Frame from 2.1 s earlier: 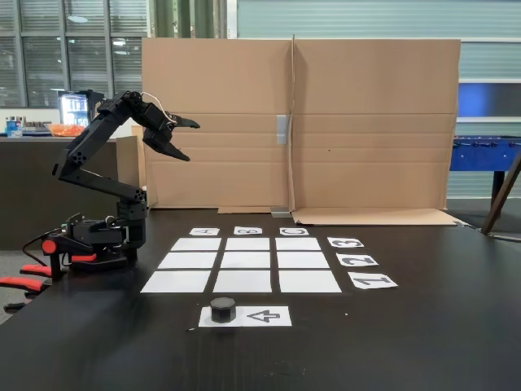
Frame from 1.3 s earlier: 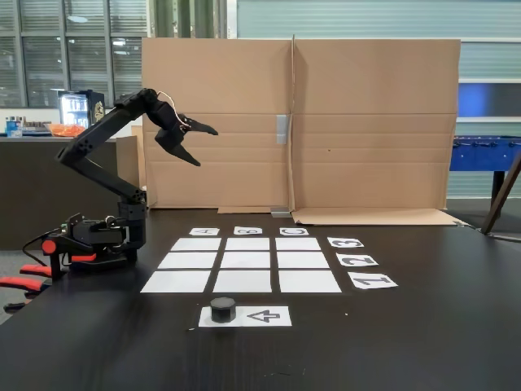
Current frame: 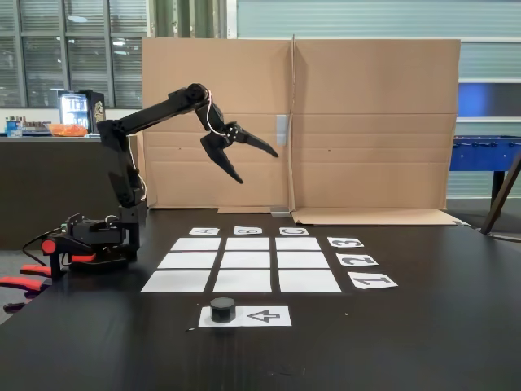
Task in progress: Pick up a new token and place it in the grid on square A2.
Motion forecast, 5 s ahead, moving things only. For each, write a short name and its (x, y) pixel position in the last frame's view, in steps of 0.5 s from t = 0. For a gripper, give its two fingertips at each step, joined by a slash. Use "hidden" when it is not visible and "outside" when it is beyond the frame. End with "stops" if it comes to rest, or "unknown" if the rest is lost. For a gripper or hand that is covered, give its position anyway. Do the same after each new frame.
robot gripper: (243, 182)/(278, 156) (233, 198)/(272, 179) (221, 222)/(265, 213) (204, 249)/(245, 248) (195, 263)/(237, 265) (195, 274)/(237, 277) (197, 284)/(240, 285) (199, 292)/(242, 293) (199, 299)/(244, 301) (200, 304)/(247, 307) (203, 306)/(249, 309)

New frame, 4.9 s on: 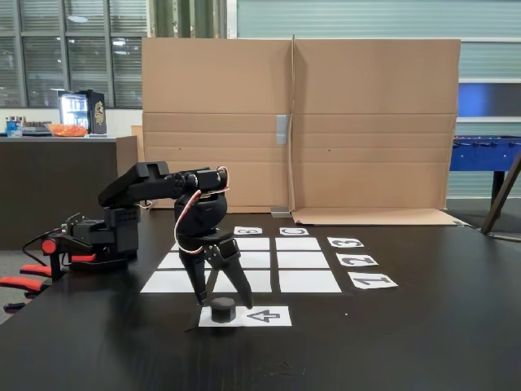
black cylindrical token: (223, 310) (223, 310) (223, 310) (223, 310) (223, 310) (221, 310) (214, 308) (216, 305) (233, 260) (245, 219) (229, 202)
robot gripper: (203, 305)/(250, 309) (203, 306)/(245, 311) (202, 308)/(238, 313) (200, 309)/(232, 314) (201, 310)/(233, 314) (201, 310)/(230, 315) (202, 310)/(224, 314) (203, 306)/(225, 310) (222, 263)/(243, 263) (235, 223)/(258, 220) (221, 207)/(241, 202)

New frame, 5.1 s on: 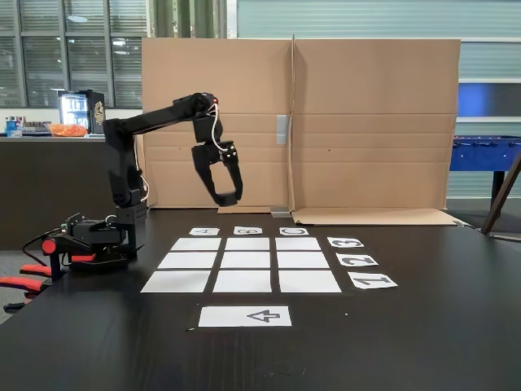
black cylindrical token: (226, 200) (207, 211) (196, 220) (189, 231) (186, 241) (185, 246) (183, 252) (183, 255) stops
robot gripper: (219, 204)/(239, 200) (200, 215)/(217, 211) (188, 225)/(206, 219) (183, 237)/(200, 230) (180, 247)/(197, 240) (179, 252)/(196, 246) (178, 257)/(195, 251) (178, 260)/(195, 254) (180, 260)/(197, 255) (180, 260)/(199, 253) (181, 256)/(207, 245)

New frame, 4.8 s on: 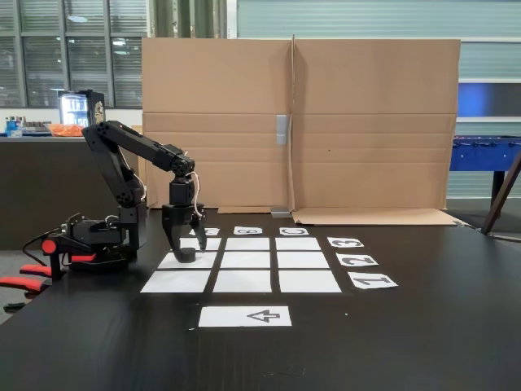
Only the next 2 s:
robot gripper: (180, 260)/(204, 250) (183, 249)/(213, 235) (196, 229)/(229, 212) (220, 201)/(249, 181) (233, 187)/(255, 165)

